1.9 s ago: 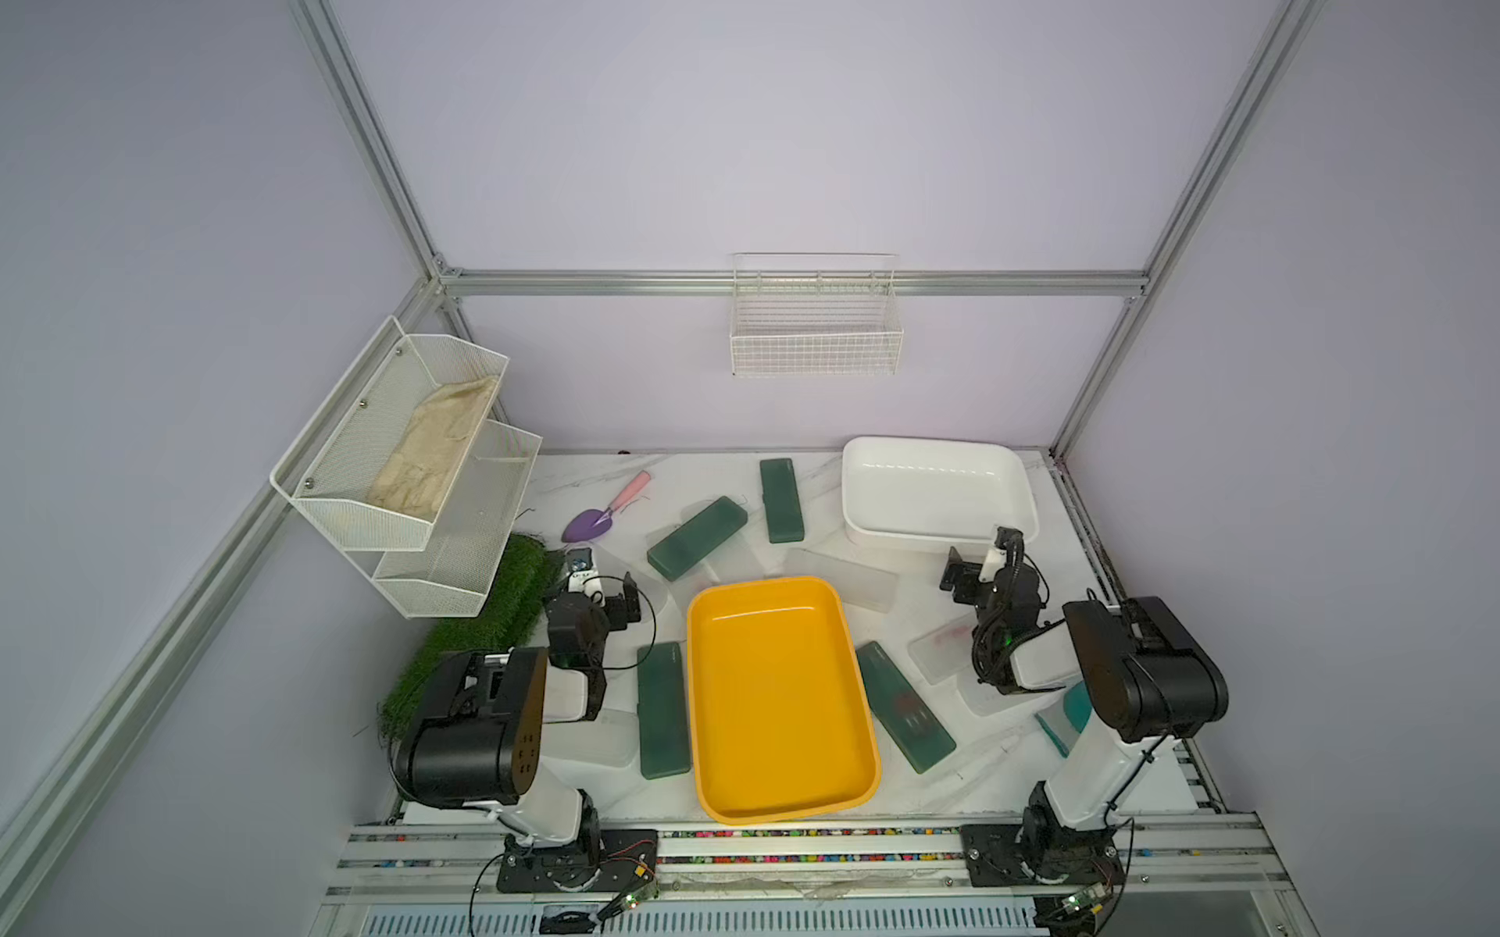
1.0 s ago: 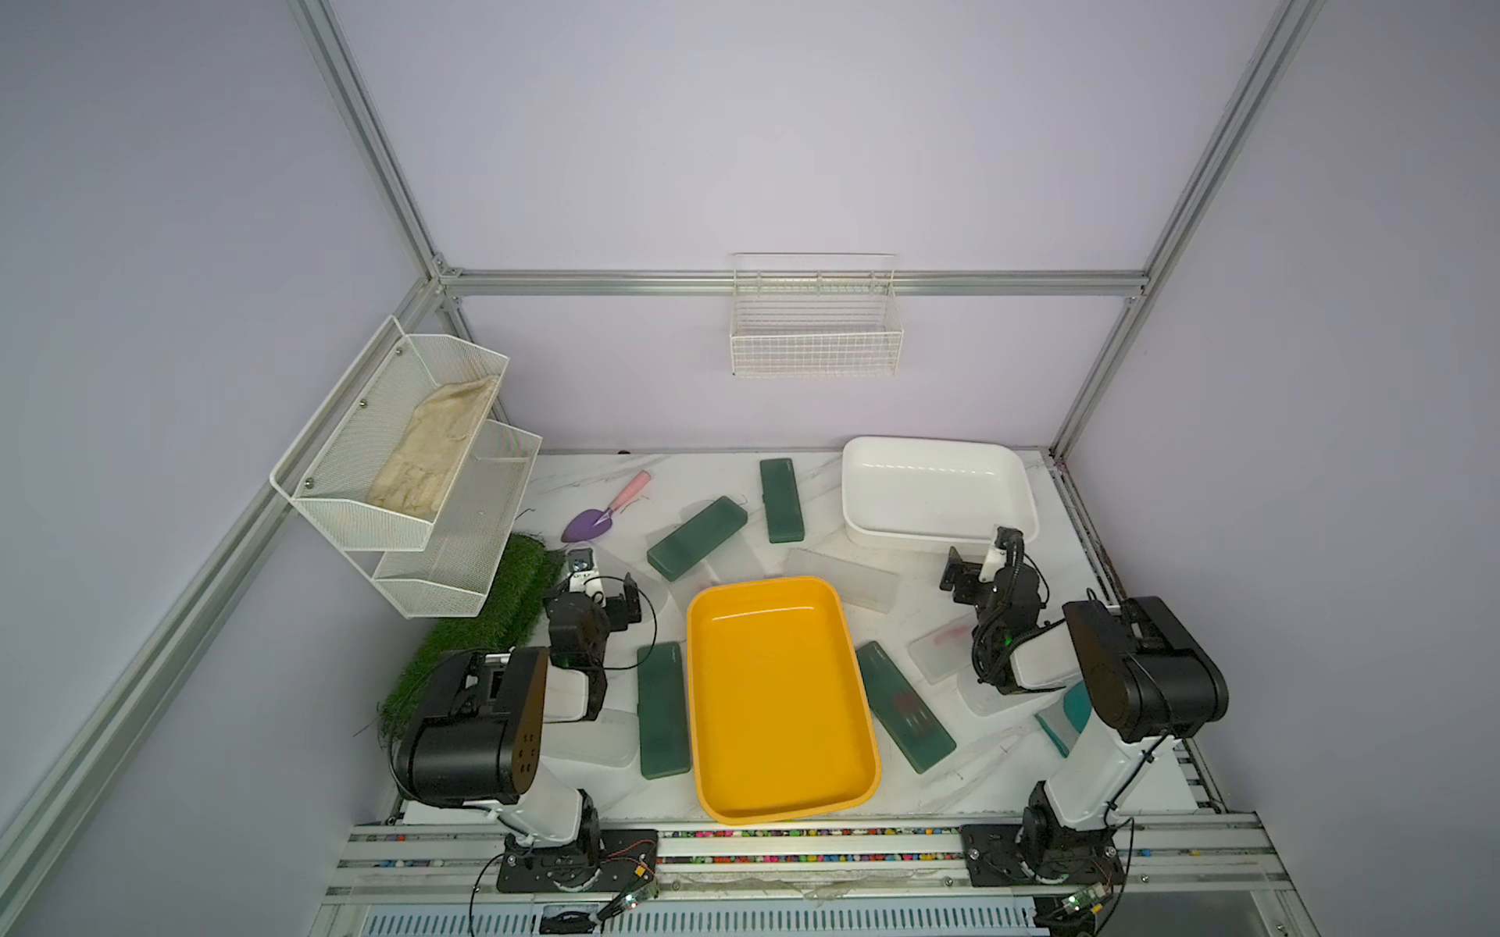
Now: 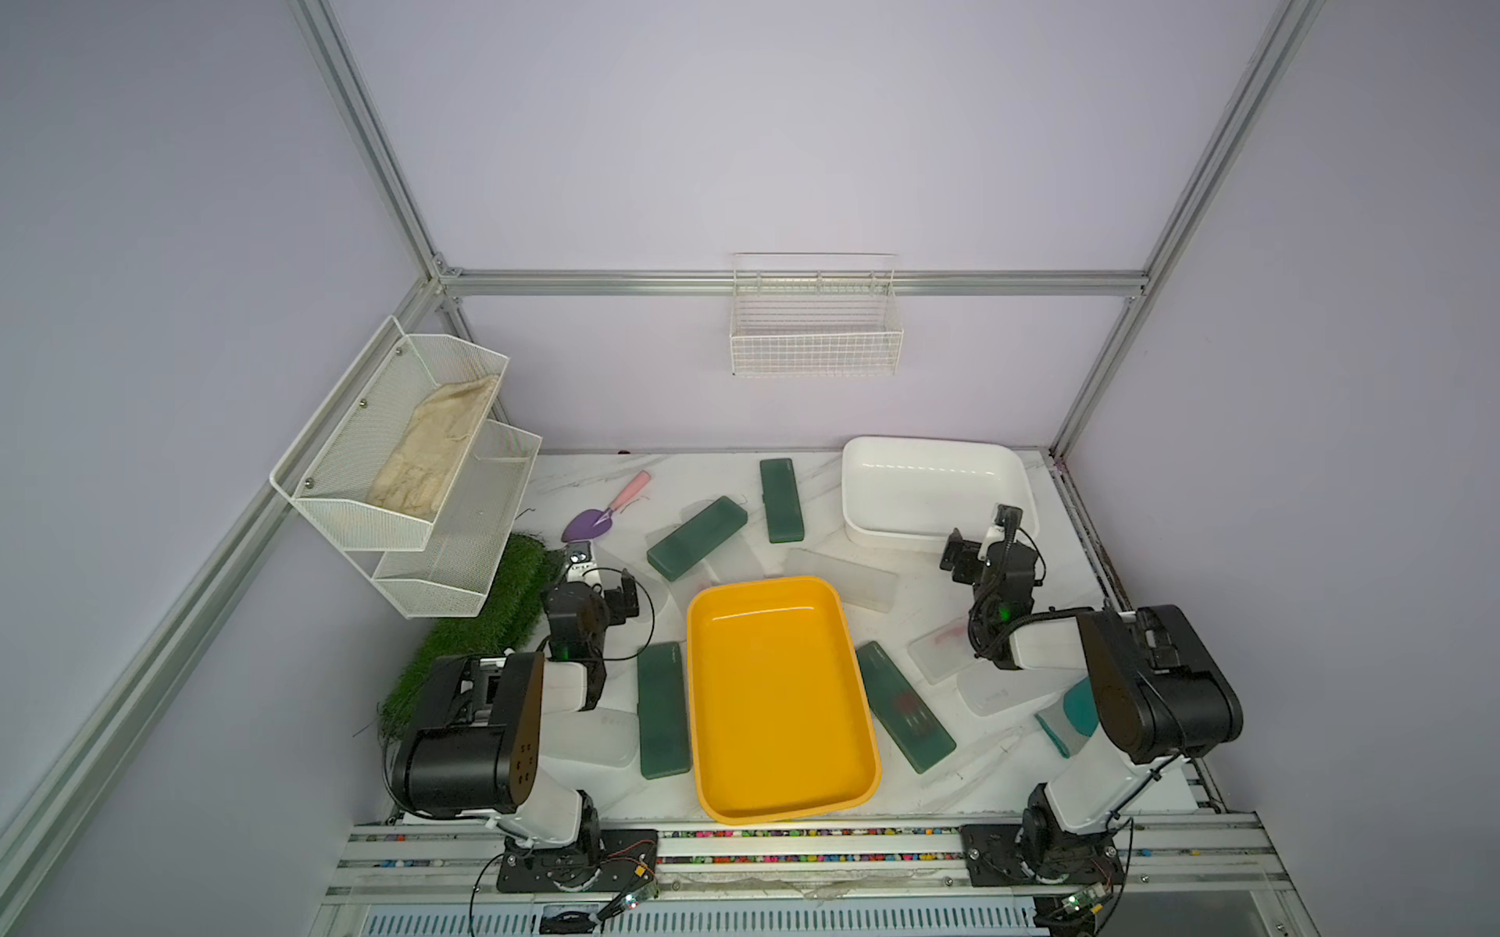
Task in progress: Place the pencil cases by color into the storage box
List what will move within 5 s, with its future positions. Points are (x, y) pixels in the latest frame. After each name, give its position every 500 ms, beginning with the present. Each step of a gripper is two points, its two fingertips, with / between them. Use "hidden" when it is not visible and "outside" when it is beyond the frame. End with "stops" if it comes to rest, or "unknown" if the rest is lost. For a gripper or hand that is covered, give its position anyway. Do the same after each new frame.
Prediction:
robot's left gripper: (569, 578)/(626, 573) (558, 540)/(619, 534) (565, 536)/(626, 527) (654, 565)/(713, 569) (708, 586)/(766, 603) (737, 594)/(793, 620) (774, 607)/(825, 643) (795, 619)/(840, 661) stops
robot's right gripper: (956, 532)/(1010, 542) (969, 513)/(1023, 532) (938, 502)/(992, 518) (877, 526)/(931, 538) (886, 554)/(940, 572) (908, 563)/(956, 594) (957, 585)/(998, 628) (966, 594)/(1005, 639) (963, 608)/(1003, 651) (962, 615)/(999, 654) (966, 608)/(996, 639)

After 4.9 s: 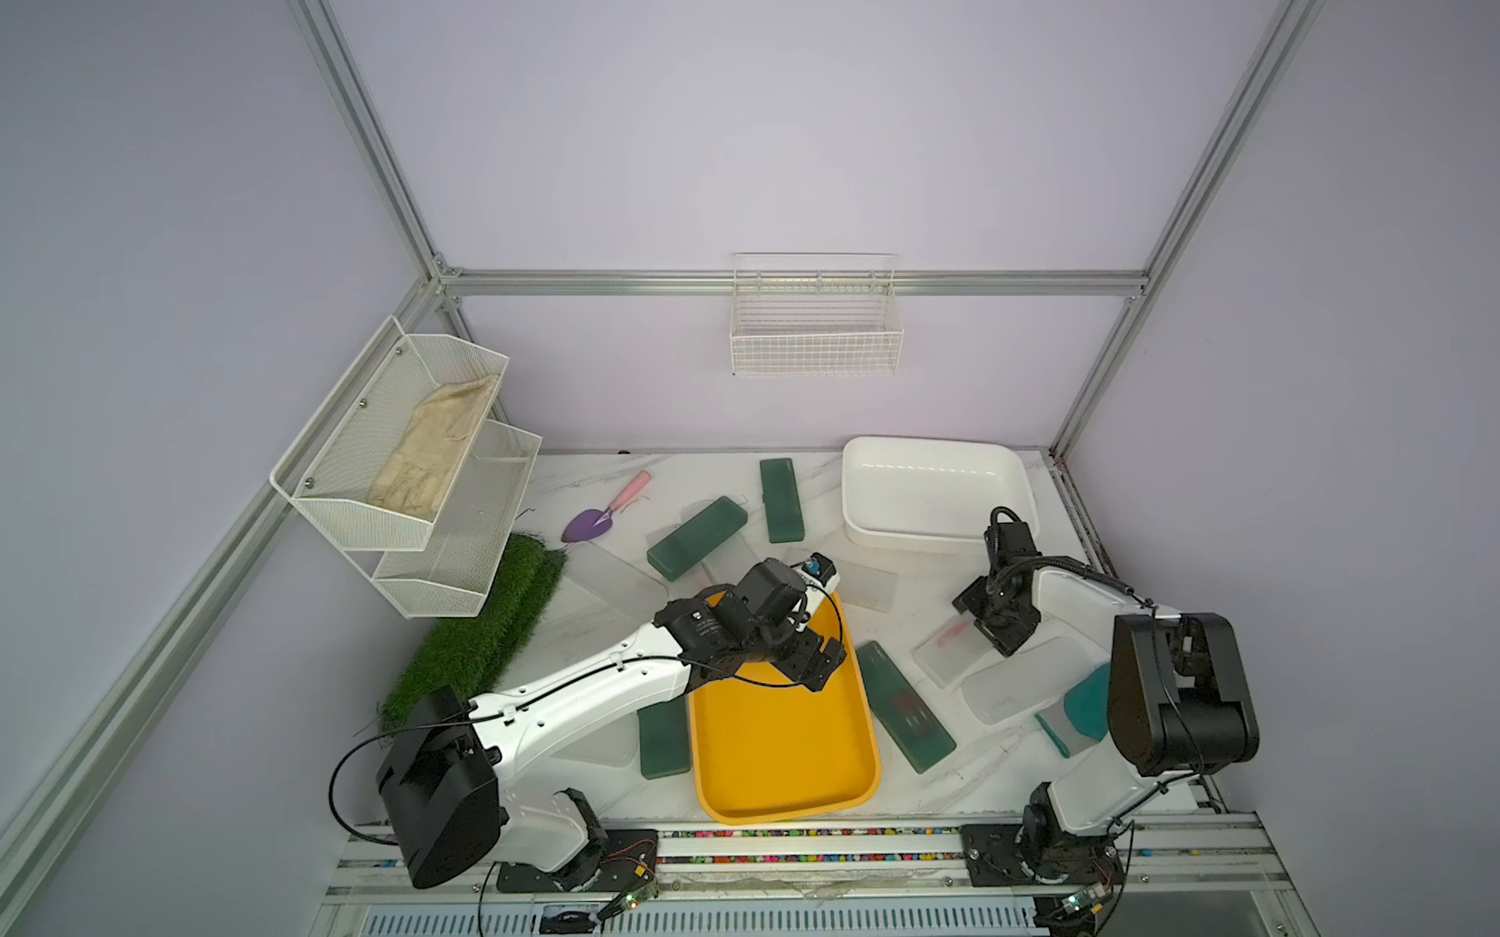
translucent pencil case with pink pen: (963, 642) (972, 607) (982, 578) (988, 576) (987, 577) (983, 580) (963, 584) (898, 595) (812, 626) (755, 638) (733, 637)
robot's left gripper: (794, 622)/(843, 657) (777, 638)/(830, 661) (808, 609)/(855, 610) (817, 616)/(858, 609) (832, 612)/(856, 607) (820, 592)/(829, 587) (789, 565)/(797, 558) (762, 575)/(799, 534) (650, 518)/(698, 483) (603, 518)/(665, 494) (608, 540)/(671, 528)
robot's right gripper: (965, 612)/(995, 644) (983, 545)/(1013, 577) (983, 534)/(1021, 560) (990, 529)/(1030, 555) (987, 533)/(1026, 559) (987, 532)/(1026, 558) (964, 537)/(1002, 560) (892, 549)/(932, 567) (794, 586)/(833, 605) (752, 598)/(784, 624) (735, 606)/(763, 635)

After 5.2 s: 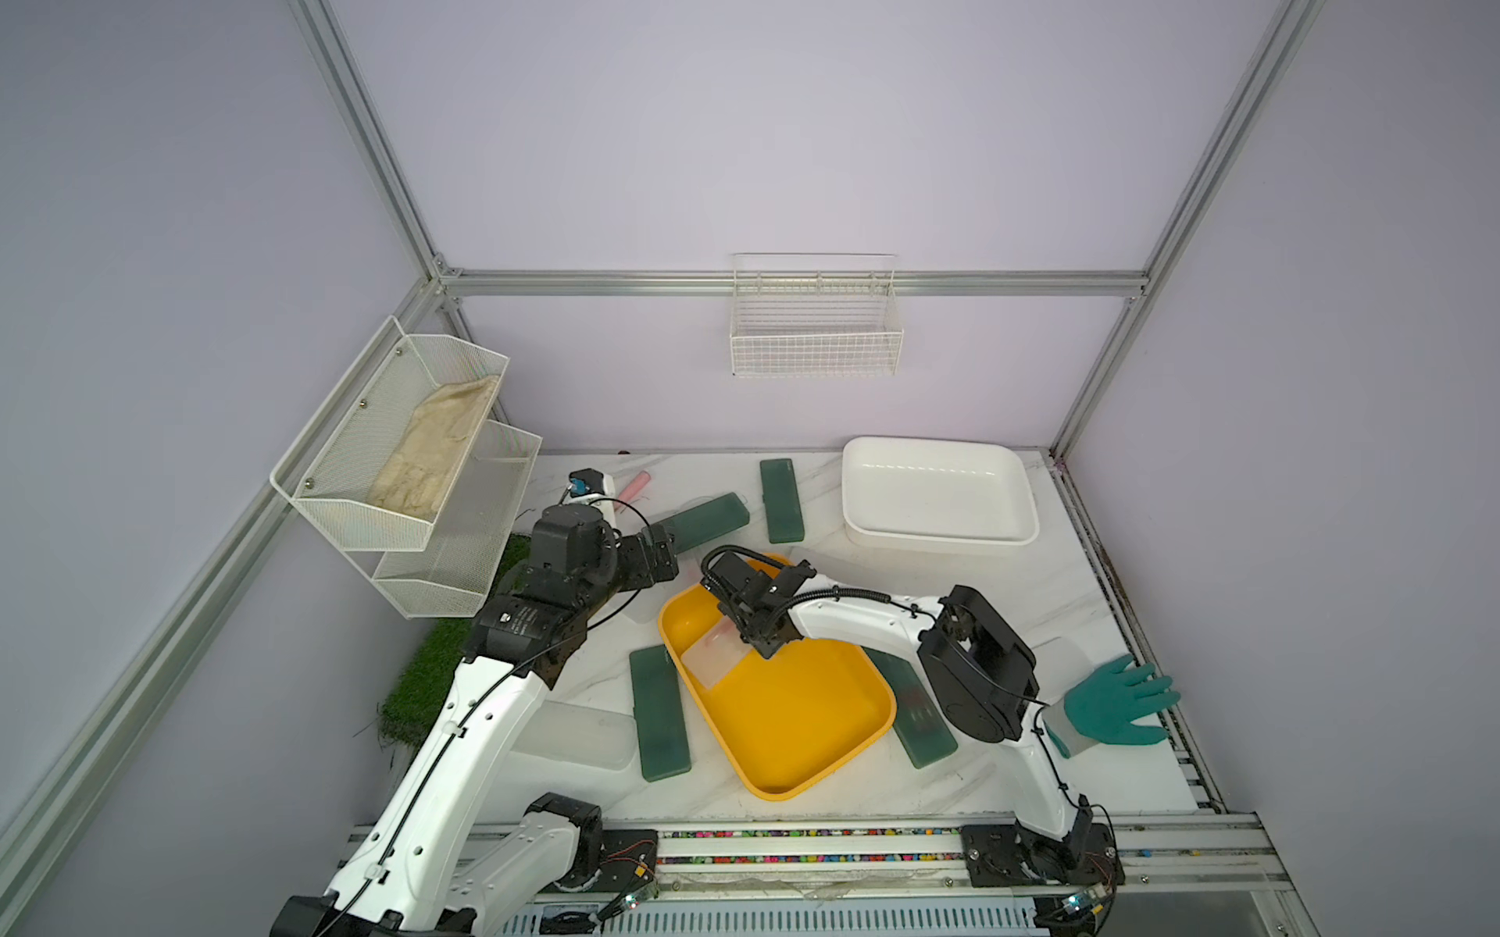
robot's left gripper: (612, 545)/(675, 534) (610, 553)/(673, 542) (611, 593)/(672, 573) (618, 608)/(671, 574) (600, 605)/(644, 566) (595, 596)/(637, 557) (599, 601)/(638, 561) (596, 604)/(633, 564) stops
robot's right gripper: (735, 607)/(762, 637) (736, 595)/(761, 628) (740, 578)/(773, 620) (775, 520)/(823, 549) (781, 576)/(832, 559) (771, 625)/(804, 577) (769, 625)/(801, 574) stops

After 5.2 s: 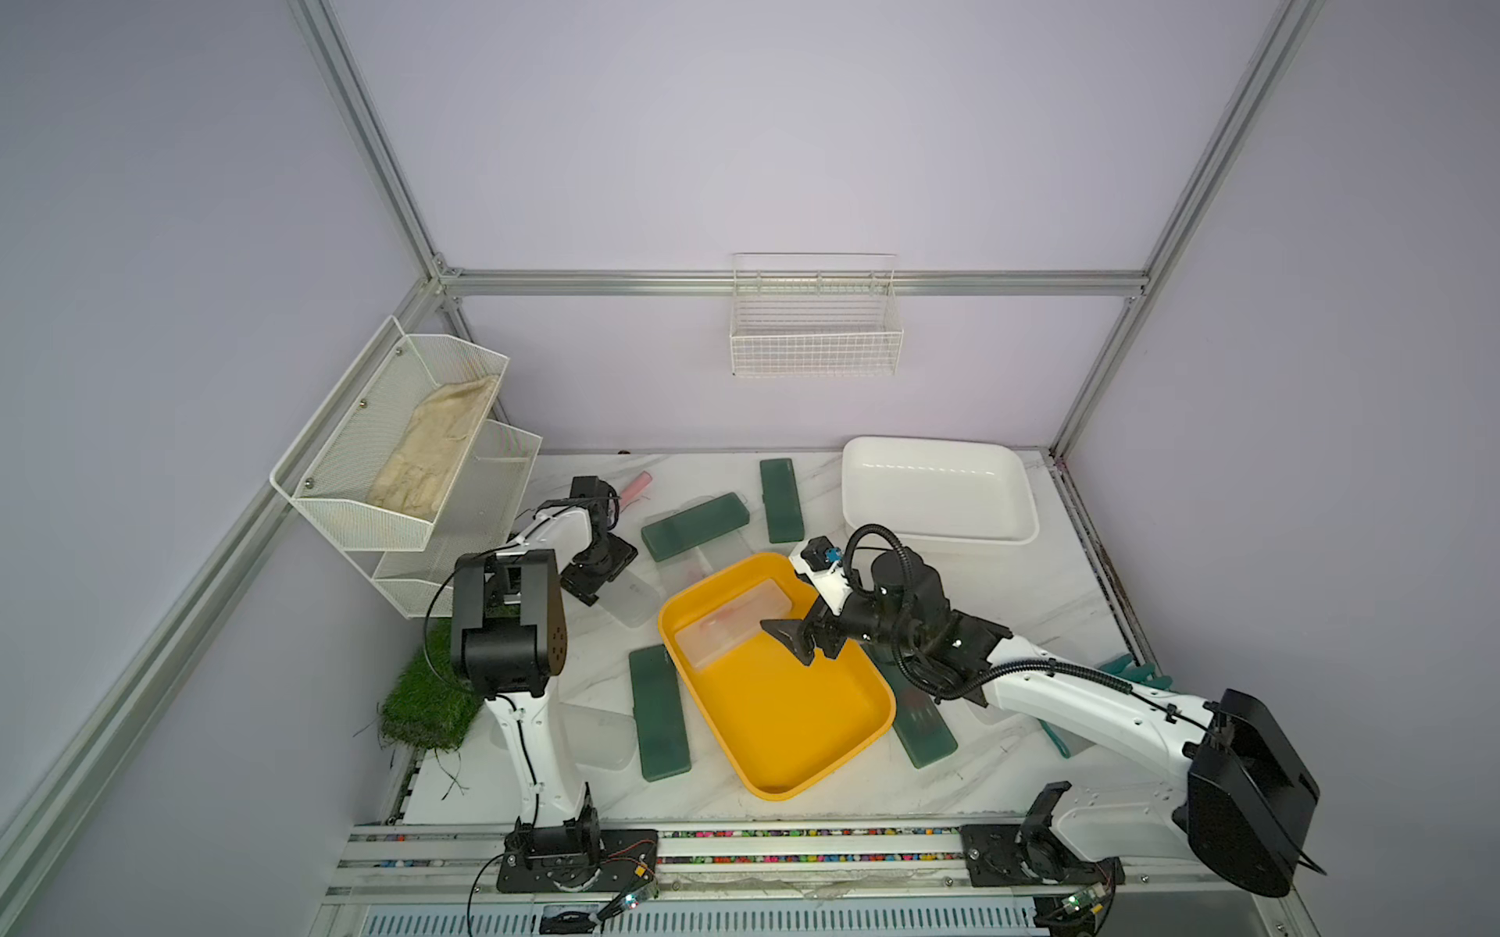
frosted translucent pencil case: (614, 583) (614, 586) (612, 571) (623, 552) (689, 560) (744, 589) (769, 623) (774, 635) (769, 647) (757, 663) (757, 665)
robot's left gripper: (595, 600)/(622, 568) (600, 599)/(632, 572) (596, 575)/(634, 556) (603, 550)/(645, 540) (679, 535)/(721, 546) (744, 569)/(779, 598) (761, 600)/(793, 633) (766, 609)/(797, 646) (760, 627)/(790, 664) (748, 642)/(777, 679) (746, 647)/(775, 684)
robot's right gripper: (762, 625)/(794, 577) (762, 615)/(797, 570) (761, 612)/(796, 568) (758, 607)/(793, 564) (768, 600)/(808, 567) (838, 566)/(875, 555) (877, 550)/(907, 553) (881, 546)/(909, 556) (878, 543)/(906, 555) (874, 530)/(902, 541) (873, 528)/(902, 538)

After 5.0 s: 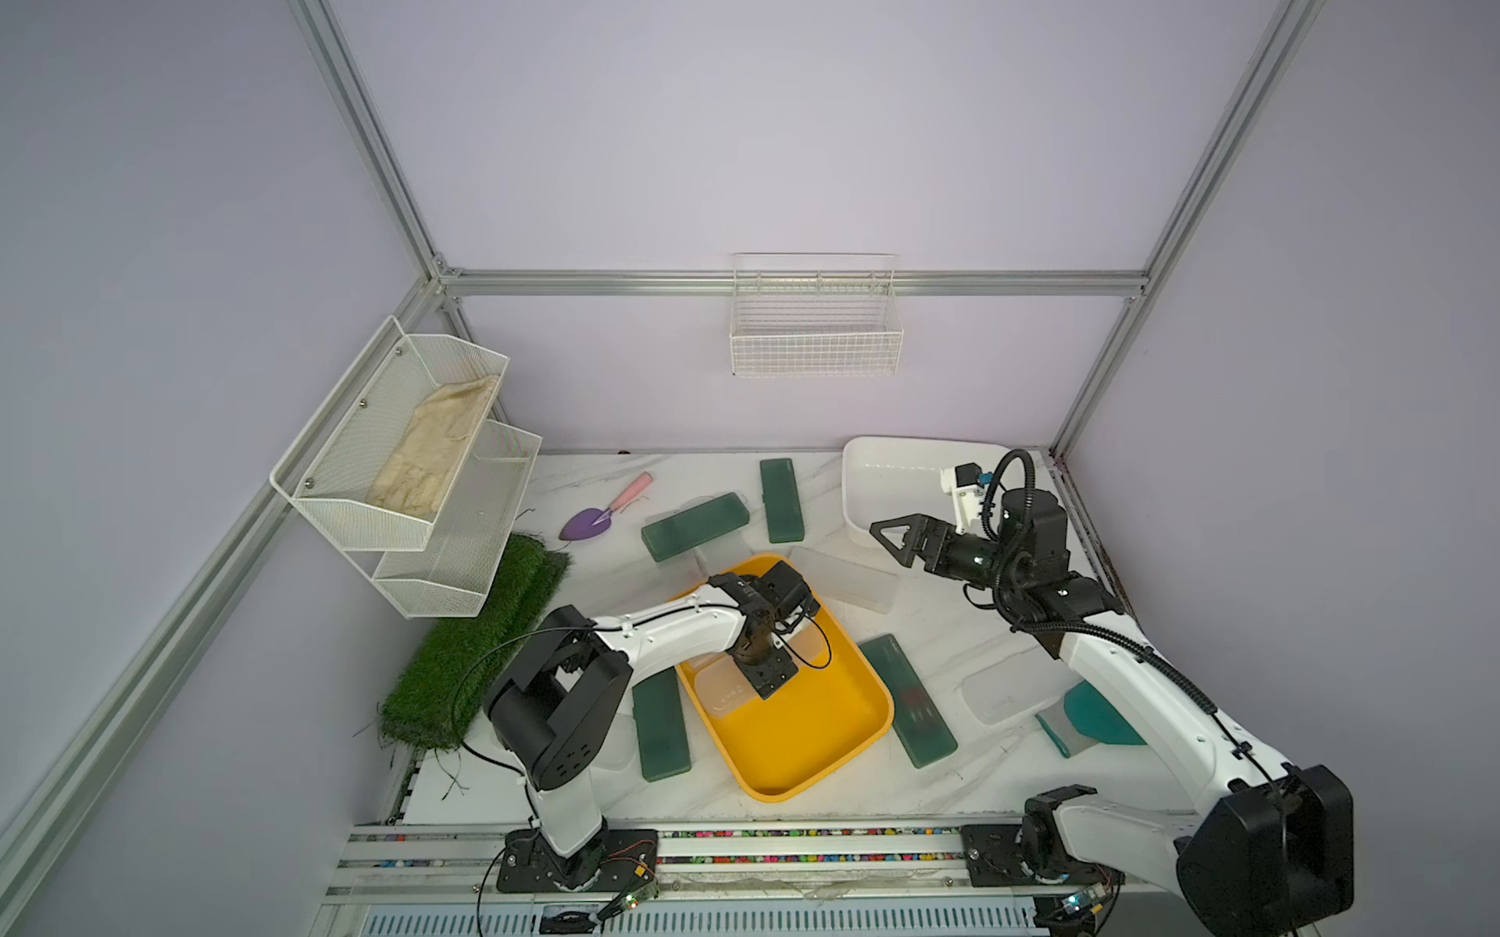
robot's left gripper: (746, 647)/(775, 684) (734, 639)/(769, 681) (728, 616)/(773, 653) (671, 604)/(736, 603) (592, 672)/(649, 629) (581, 753)/(622, 692) (588, 776)/(616, 711) (588, 774)/(611, 710) (586, 765)/(604, 707) (586, 766)/(604, 715) (572, 744)/(595, 698)
robot's right gripper: (873, 528)/(902, 538) (872, 528)/(902, 537) (873, 527)/(905, 534) (860, 537)/(894, 536) (777, 608)/(807, 571) (749, 651)/(774, 600) stops

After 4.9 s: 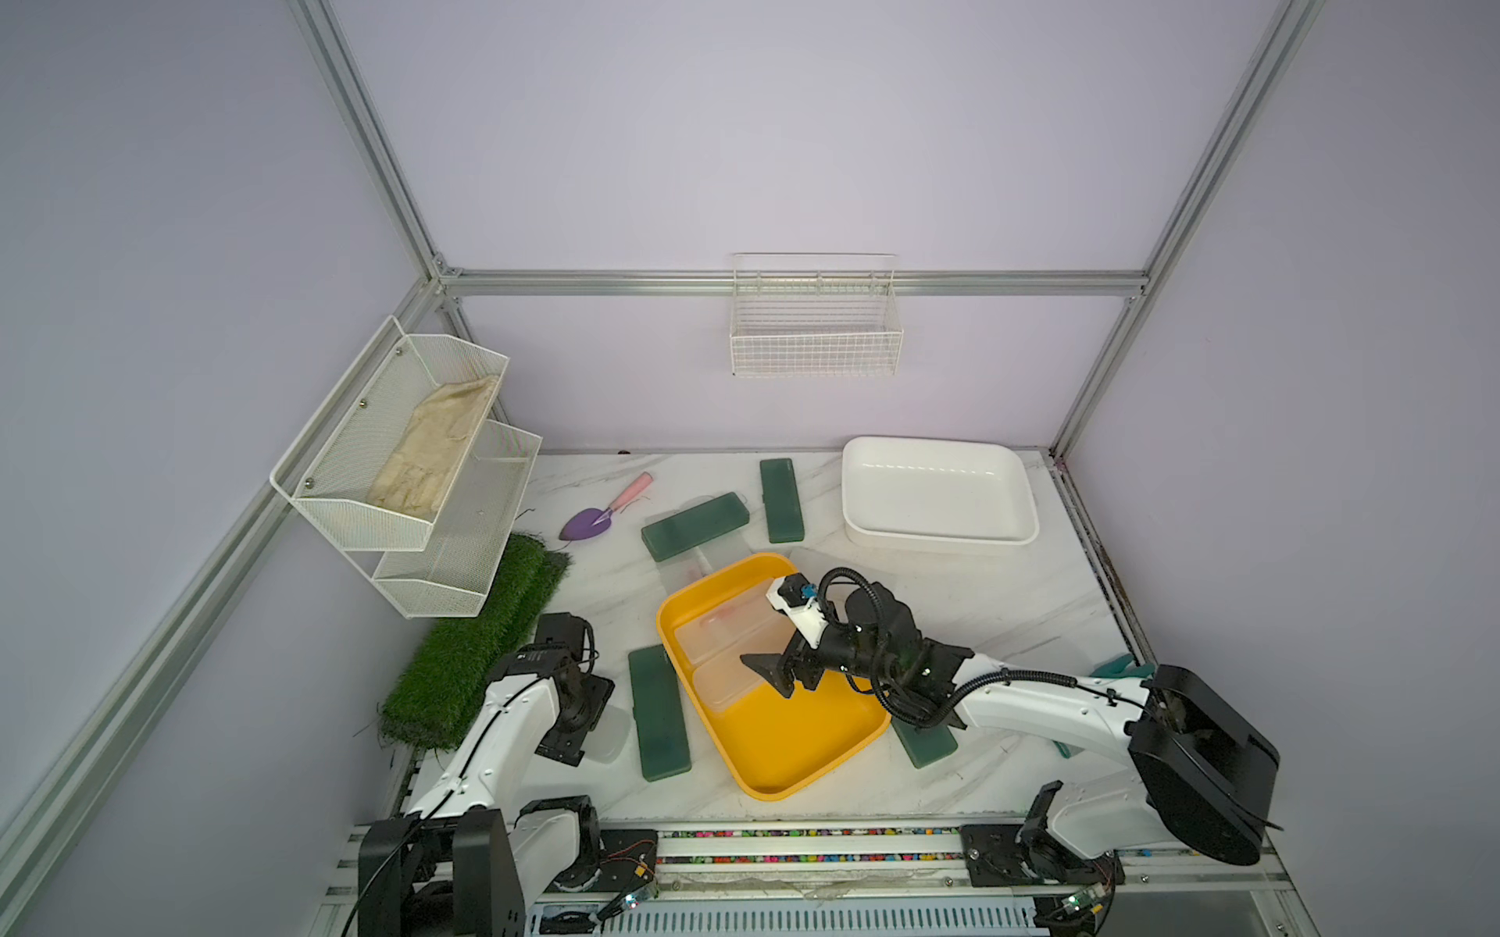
rounded translucent pencil case: (567, 721) (567, 682) (581, 628) (620, 587) (686, 594) (758, 614) (806, 637) (813, 663) (792, 675) (792, 686) (778, 698)
robot's left gripper: (575, 753)/(597, 706) (567, 706)/(595, 664) (580, 646)/(615, 613) (604, 589)/(647, 571) (687, 583)/(731, 588) (763, 610)/(800, 635) (773, 645)/(808, 676) (776, 669)/(808, 705) (764, 681)/(797, 714) (758, 696)/(792, 729) (741, 702)/(772, 738)
robot's right gripper: (742, 661)/(770, 610) (742, 660)/(771, 610) (742, 658)/(772, 608) (748, 644)/(784, 601) (816, 570)/(858, 552) (875, 555)/(907, 554) (898, 555)/(927, 562) (906, 545)/(937, 553) stops

